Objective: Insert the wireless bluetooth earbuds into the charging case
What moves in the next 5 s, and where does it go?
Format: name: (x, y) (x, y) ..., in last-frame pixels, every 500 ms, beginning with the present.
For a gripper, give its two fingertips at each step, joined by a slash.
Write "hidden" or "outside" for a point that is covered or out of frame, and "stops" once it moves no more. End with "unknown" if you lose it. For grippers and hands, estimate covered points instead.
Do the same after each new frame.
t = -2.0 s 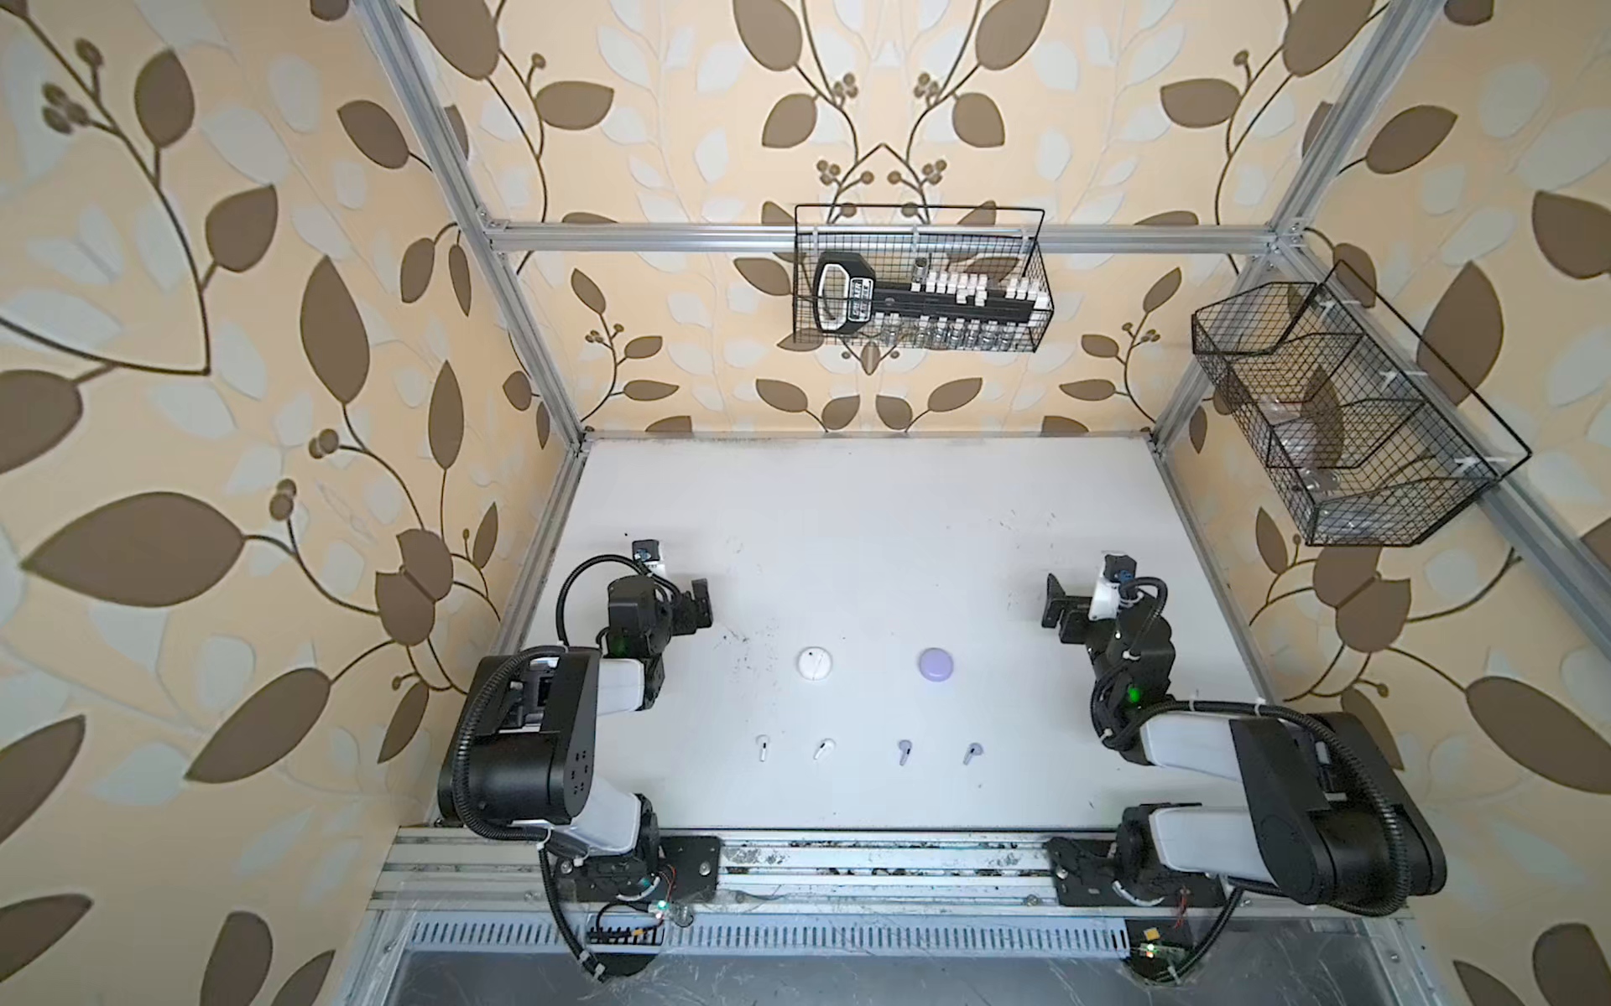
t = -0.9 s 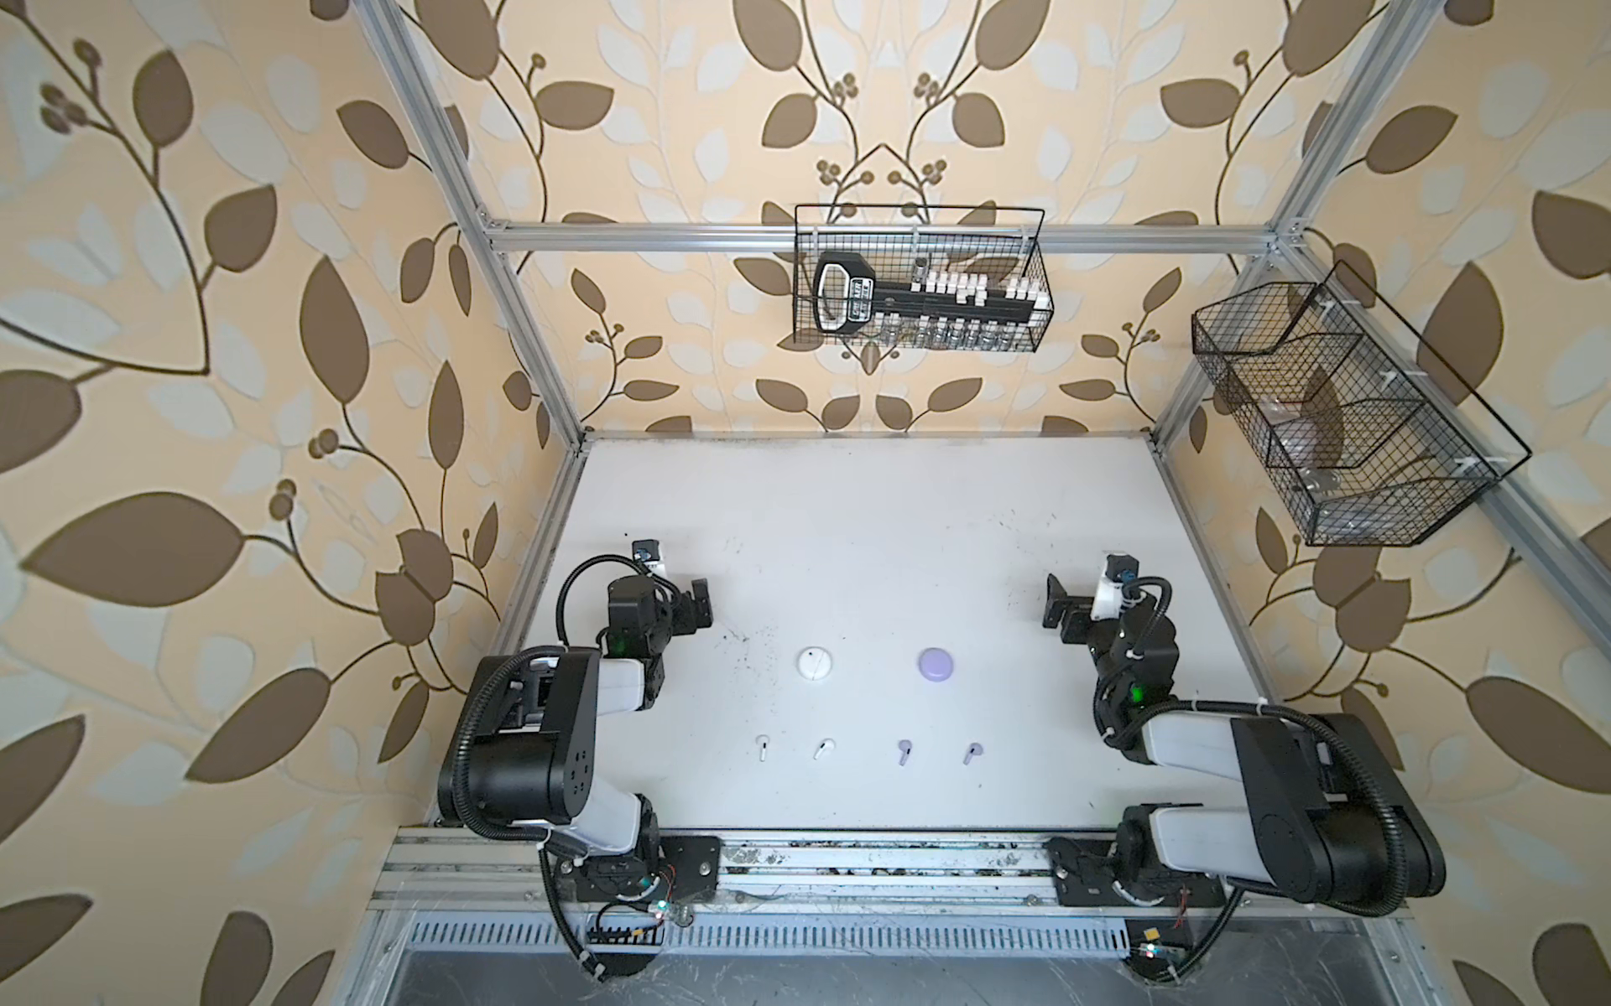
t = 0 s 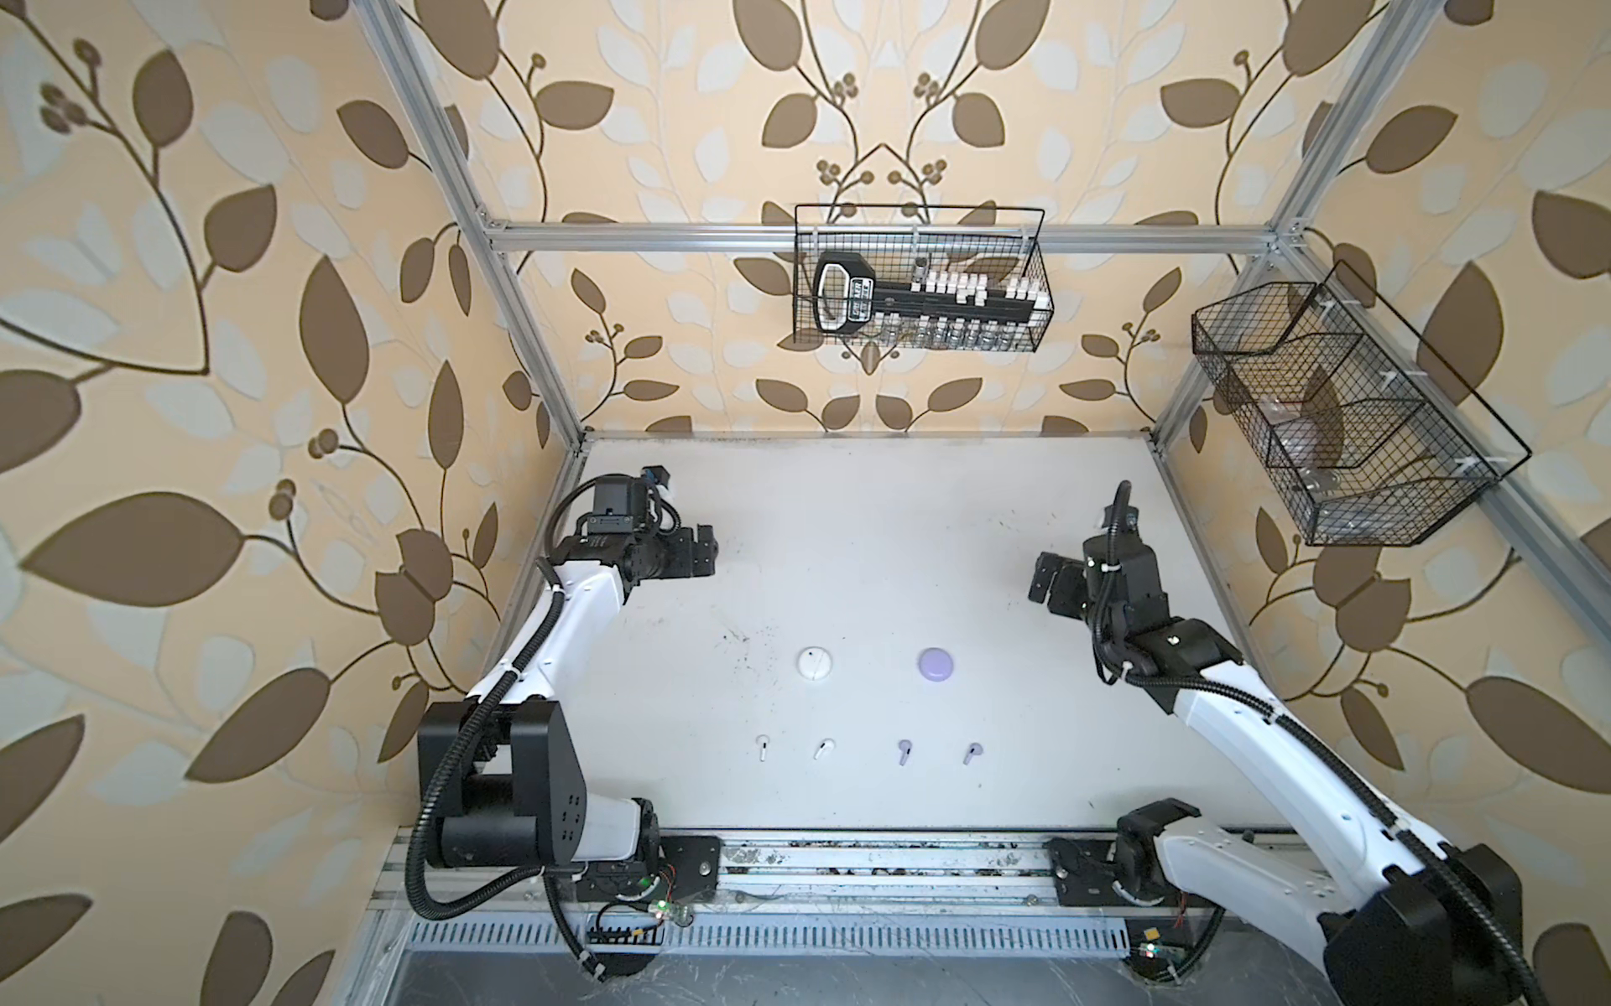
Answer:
left gripper: (715, 556)/(710, 528) (763, 604)/(773, 589) (770, 619)/(780, 604) (772, 619)/(782, 604) (773, 619)/(783, 604) (773, 619)/(783, 604) (773, 619)/(783, 604) (773, 619)/(783, 604) (770, 619)/(780, 604) (774, 621)/(784, 607) (800, 630)/(811, 617)
right gripper: (1030, 596)/(1045, 556) (954, 682)/(951, 641) (924, 699)/(921, 659) (913, 691)/(911, 651) (913, 688)/(911, 648) (915, 687)/(915, 647) (919, 688)/(919, 646) (920, 686)/(921, 646) (921, 682)/(924, 649) (913, 685)/(916, 651) (892, 681)/(908, 652)

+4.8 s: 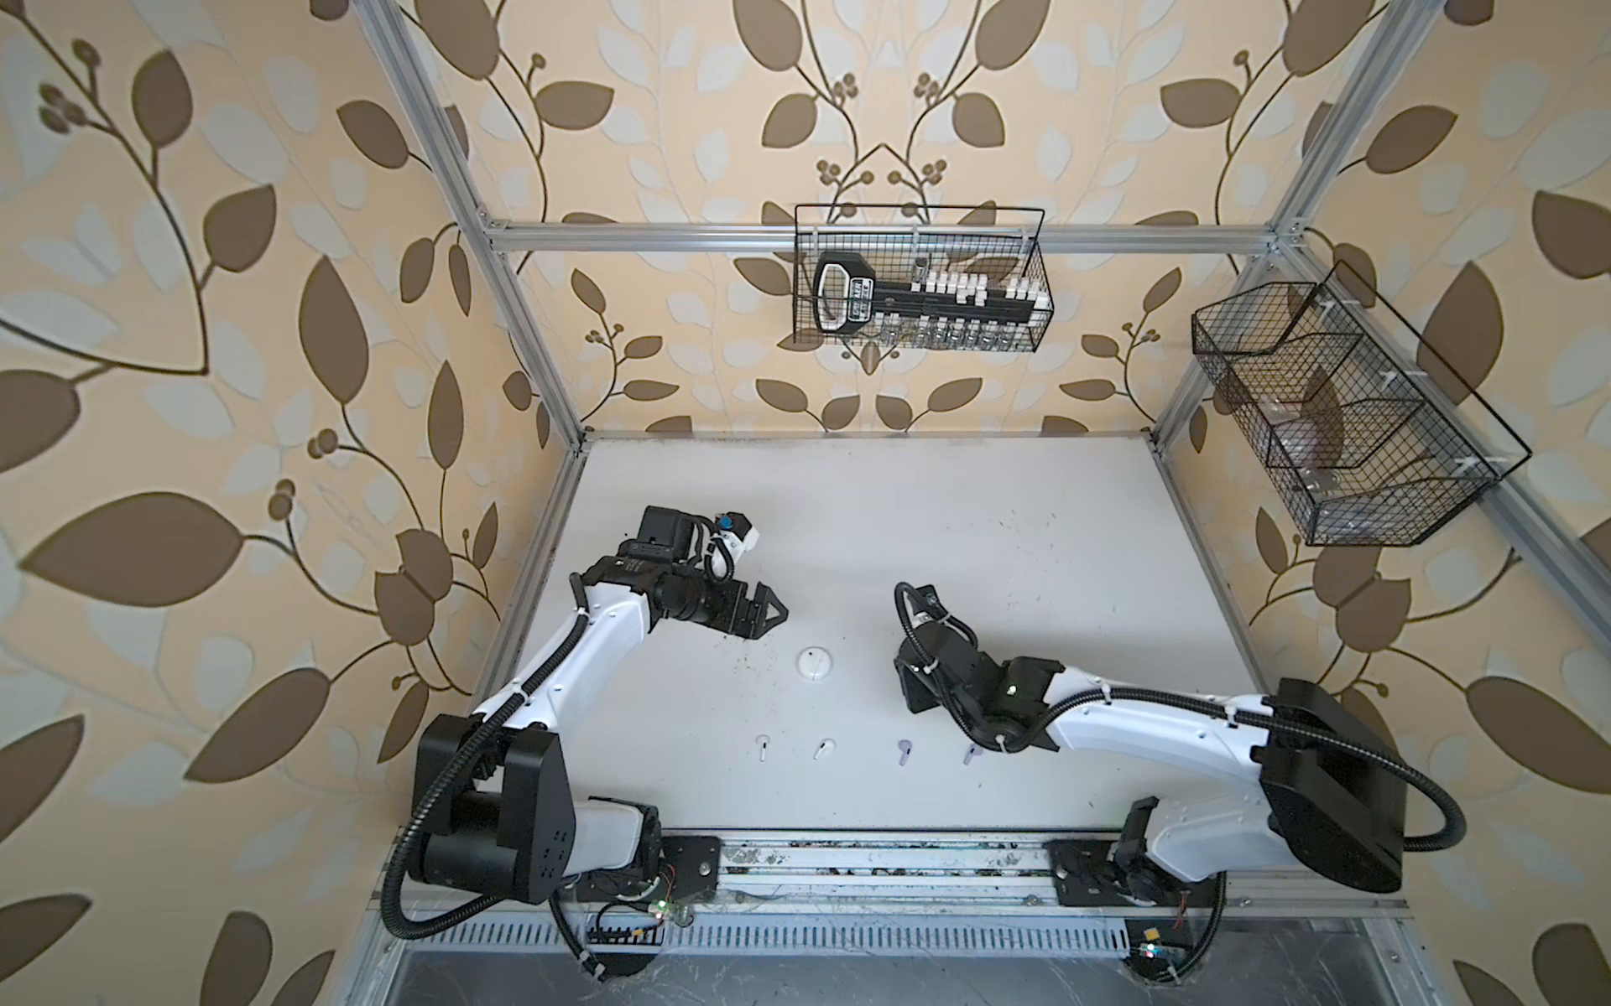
purple round charging case: hidden (891, 656) (881, 656) (854, 652) (846, 651) (841, 651) stops
left gripper: (780, 624)/(790, 611) (831, 639)/(841, 626) (843, 649)/(853, 639) (845, 658)/(855, 648) (841, 662)/(853, 649) stops
right gripper: (904, 689)/(909, 654) (873, 669)/(906, 649) (866, 669)/(899, 649) (844, 667)/(872, 644) (836, 665)/(864, 644) (832, 665)/(859, 644) stops

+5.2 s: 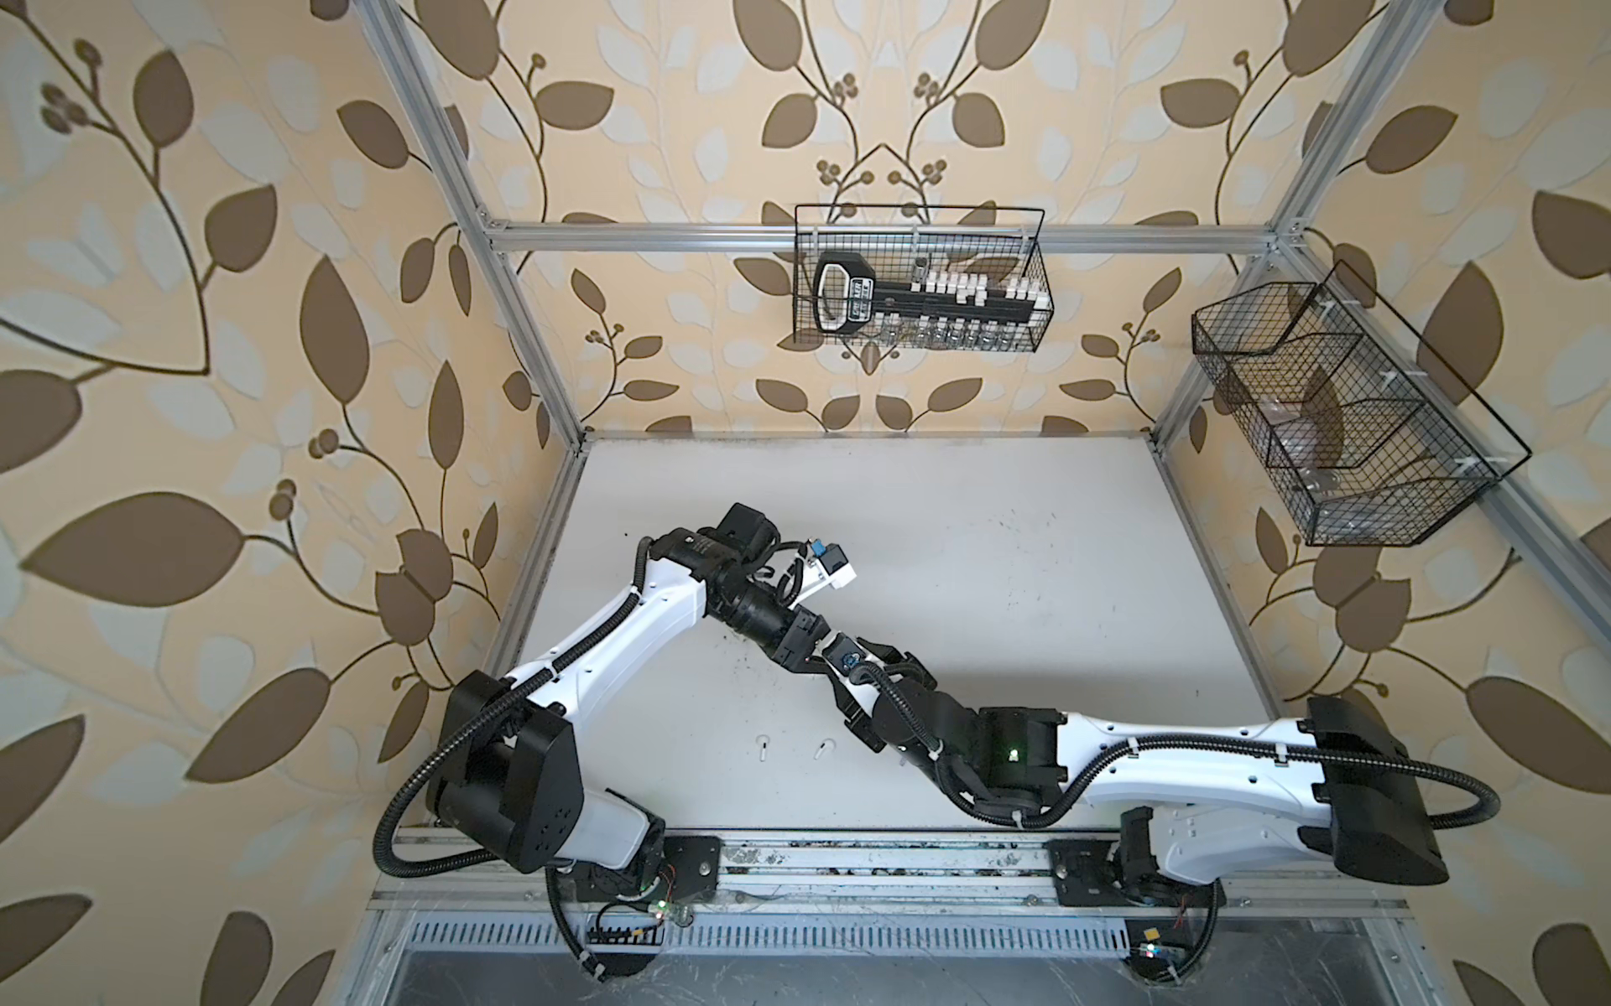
purple round charging case: (833, 649) (836, 649) (836, 649) (836, 649) (836, 651) (856, 639) (855, 645) (854, 659) (860, 664) (866, 679) (868, 694)
left gripper: (836, 669)/(846, 654) (838, 672)/(843, 656) (838, 672)/(843, 656) (838, 672)/(843, 656) (841, 672)/(843, 656) (861, 652)/(858, 637) (861, 657)/(858, 642) (862, 669)/(857, 654) (870, 674)/(862, 659) (877, 688)/(867, 674) (880, 706)/(872, 687)
right gripper: (831, 669)/(851, 641) (833, 669)/(853, 639) (833, 669)/(853, 639) (833, 669)/(853, 639) (823, 684)/(871, 629) (886, 673)/(928, 640) (914, 659)/(933, 656) (906, 674)/(919, 668) (903, 683)/(915, 676) (890, 690)/(900, 683) (885, 695)/(895, 687)

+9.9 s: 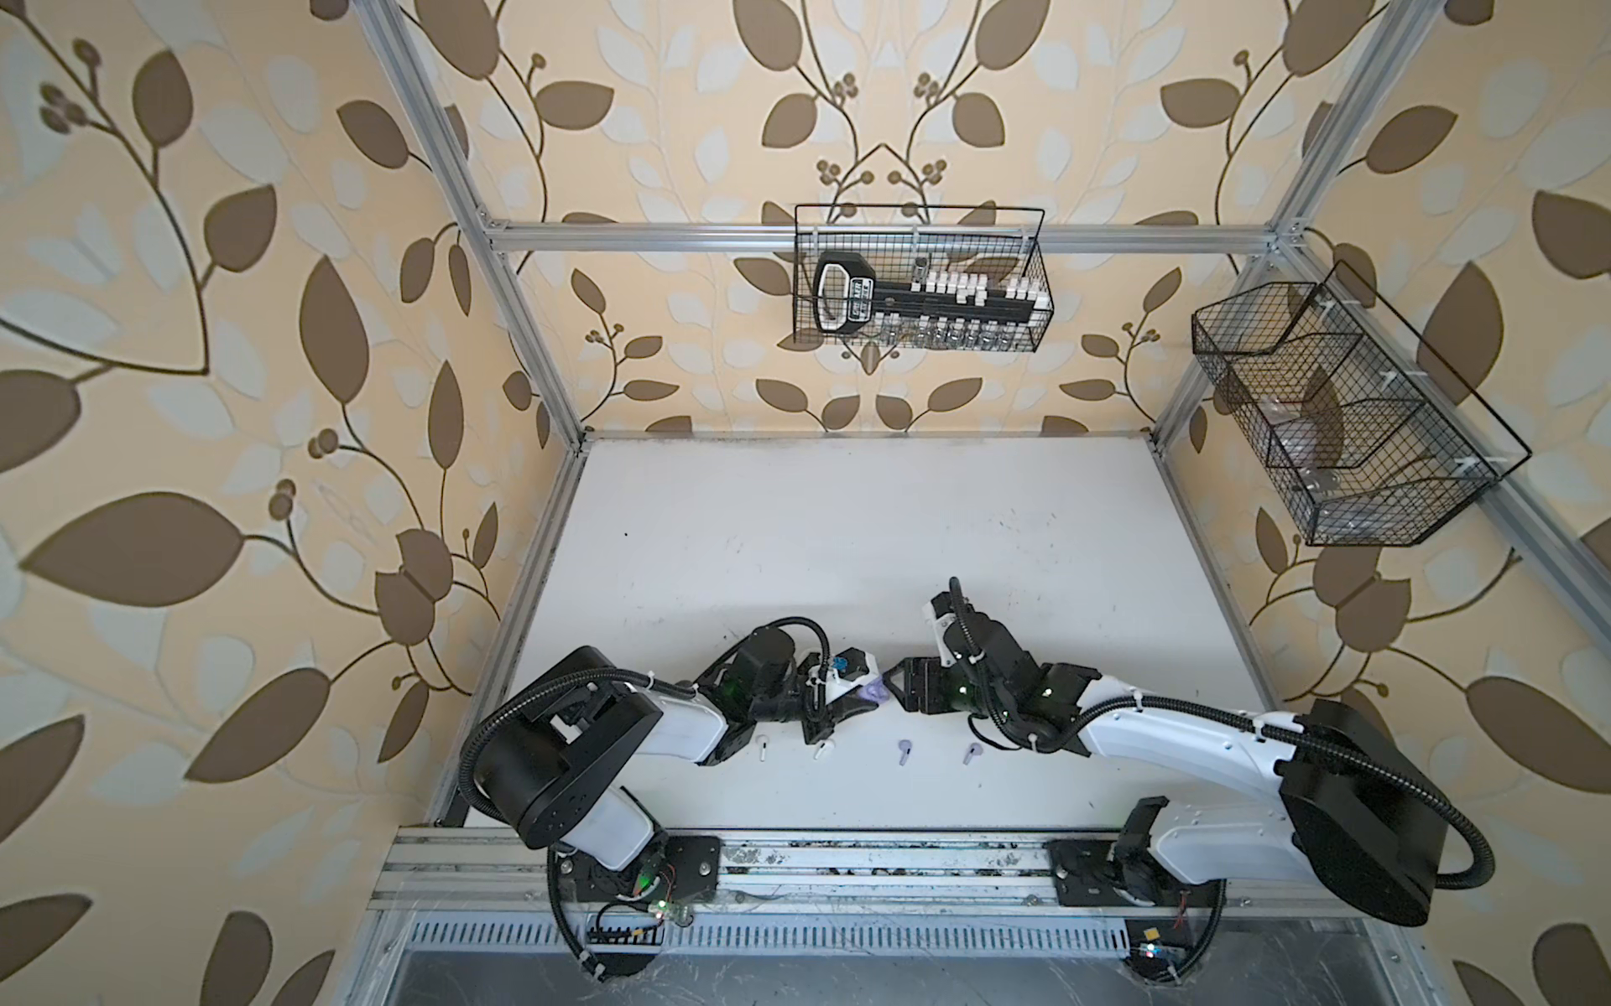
right gripper: (883, 674)/(894, 666) (923, 682)/(931, 671) (951, 701)/(957, 685) (961, 738)/(963, 714) (967, 762)/(967, 733) stops

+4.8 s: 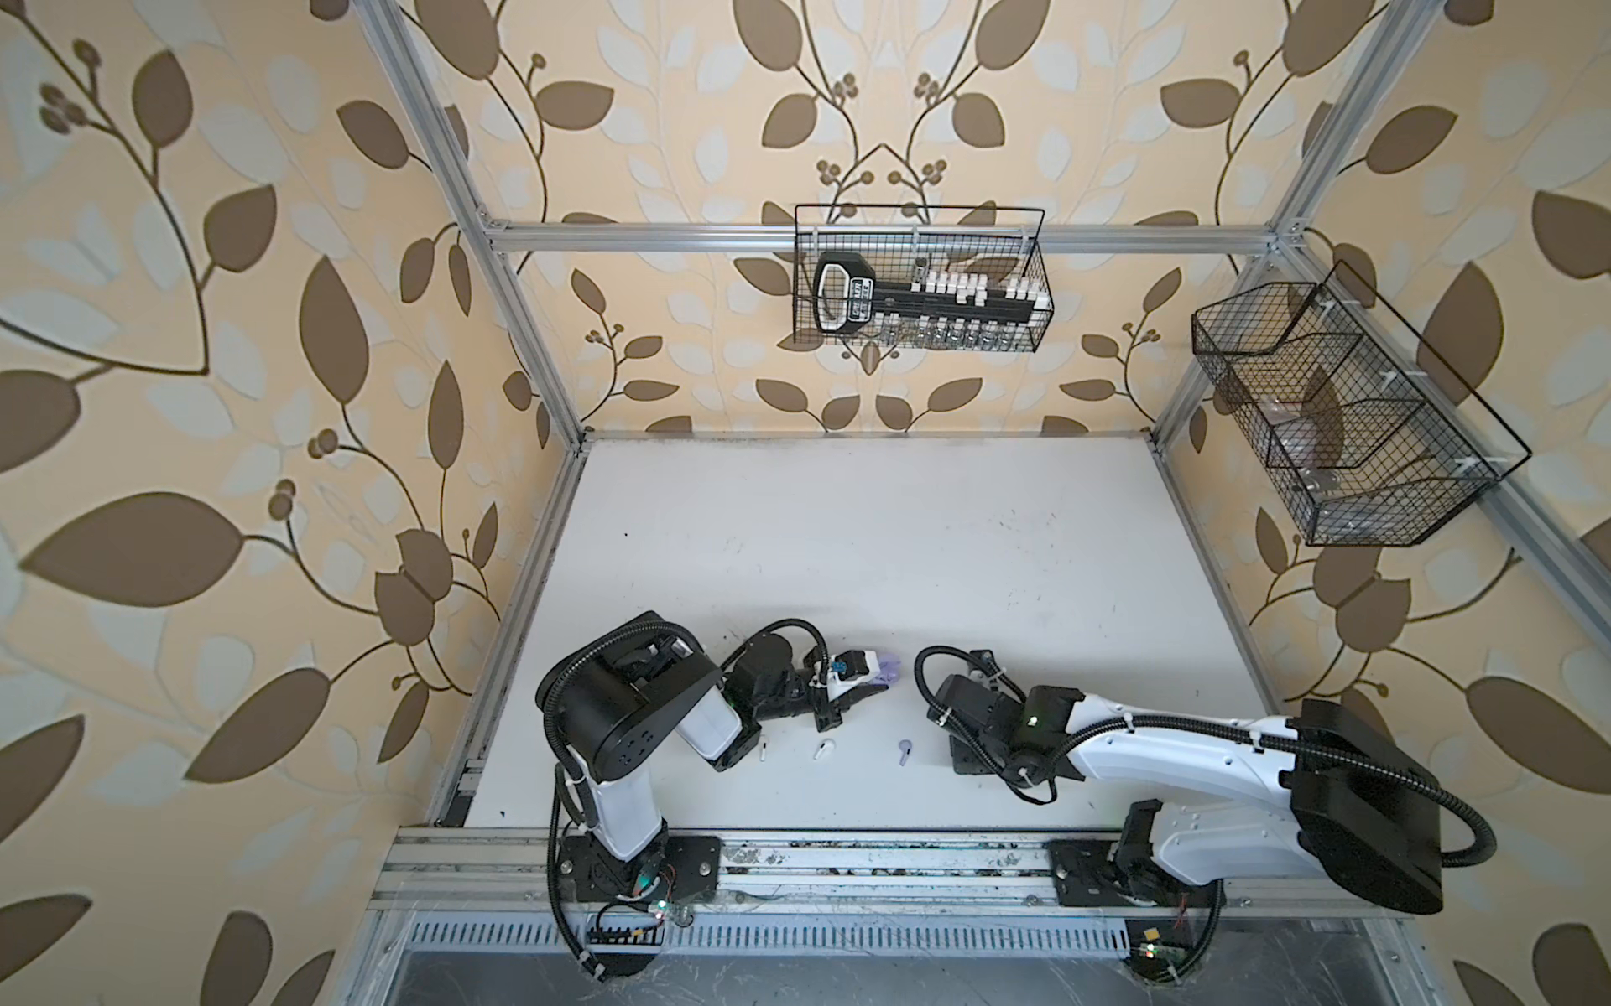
right gripper: (957, 762)/(959, 737) (957, 762)/(959, 740) (957, 760)/(959, 744) (957, 757)/(959, 747) (952, 752)/(954, 742) (940, 724)/(942, 714) (926, 677)/(932, 669) (918, 646)/(926, 641) (909, 639)/(916, 634) (896, 641)/(904, 636) (884, 637)/(891, 632)

